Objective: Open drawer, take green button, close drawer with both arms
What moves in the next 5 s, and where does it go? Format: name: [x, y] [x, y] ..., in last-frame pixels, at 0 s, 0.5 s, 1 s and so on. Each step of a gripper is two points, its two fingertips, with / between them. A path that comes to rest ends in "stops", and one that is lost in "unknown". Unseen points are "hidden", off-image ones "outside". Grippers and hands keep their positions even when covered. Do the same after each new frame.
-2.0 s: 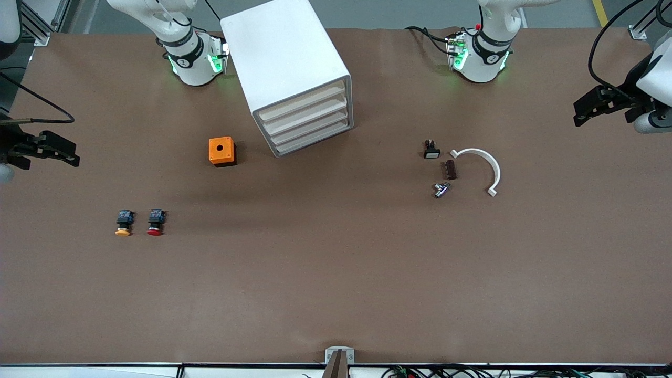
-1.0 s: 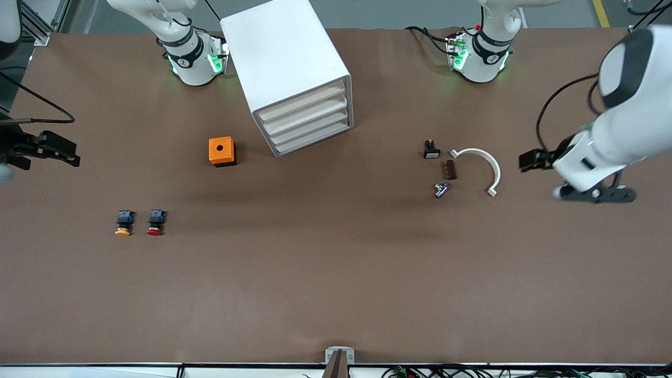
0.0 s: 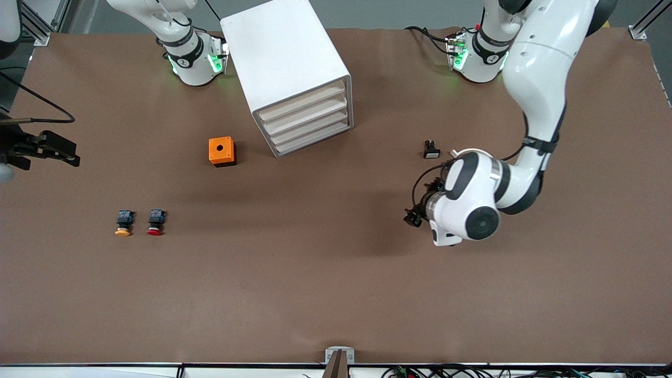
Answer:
white drawer: [296, 101] [296, 101] [296, 101] [296, 101] [296, 101] [296, 101] [296, 101] [306, 120] [318, 142] [320, 150] [320, 150]
robot's left gripper: [408, 210]/[426, 187] [374, 199]/[379, 172] [336, 173]/[332, 148] [316, 140]/[312, 124] [321, 134]/[316, 119] [319, 128]/[315, 116] [318, 125]/[316, 116] [323, 133]/[322, 130] [343, 166]/[342, 163] [350, 179]/[349, 171] [360, 196]/[357, 173]
robot's right gripper: [31, 165]/[76, 162] [31, 165]/[76, 162] [31, 165]/[77, 162] [31, 165]/[77, 162] [31, 165]/[77, 162] [31, 165]/[77, 162] [35, 166]/[80, 162] [69, 172]/[113, 165] [113, 173]/[152, 173] [230, 154]/[264, 166] [288, 160]/[314, 179]

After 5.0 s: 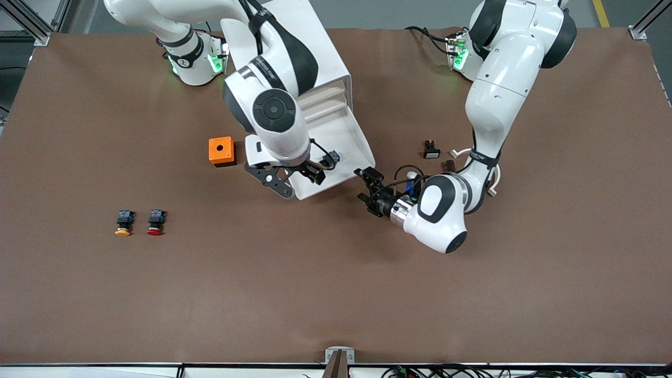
white drawer: [320, 150] [320, 150] [320, 150] [320, 150] [320, 150] [320, 150] [320, 150] [320, 150] [313, 136] [298, 106] [296, 101]
green push button: [327, 162] [327, 162] [327, 162] [327, 162] [314, 165] [283, 175] [253, 184] [207, 206] [178, 225] stops
robot's left gripper: [358, 193]/[355, 171] [385, 216]/[383, 190] [402, 214]/[405, 185] [414, 218]/[425, 190] [410, 213]/[432, 190] [397, 208]/[420, 189] [371, 204]/[394, 187] [346, 192]/[371, 178] [332, 177]/[357, 167] [313, 153]/[339, 146] [301, 137]/[327, 132]
robot's right gripper: [285, 160]/[312, 178] [298, 157]/[321, 176] [304, 151]/[326, 171] [311, 151]/[332, 170] [316, 156]/[330, 169] [319, 162]/[327, 168] [280, 172]/[289, 179] [184, 214]/[196, 216] [165, 232]/[176, 233] [170, 233]/[181, 233] [176, 228]/[186, 229]

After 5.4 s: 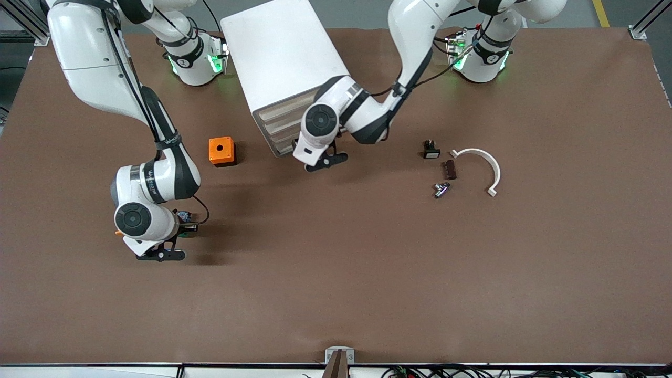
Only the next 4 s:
robot's left gripper: [303, 147]/[328, 138] [362, 197]/[389, 182] [425, 198]/[457, 184] [494, 177]/[531, 167] [543, 141]/[584, 131] [577, 126]/[619, 120] [570, 108]/[613, 103] [565, 107]/[609, 103] [564, 108]/[609, 103]
robot's right gripper: [175, 228]/[185, 228] [173, 227]/[186, 228] [152, 224]/[184, 226] [125, 196]/[162, 197] [99, 173]/[139, 174] [53, 165]/[93, 164] [40, 163]/[82, 162] stops

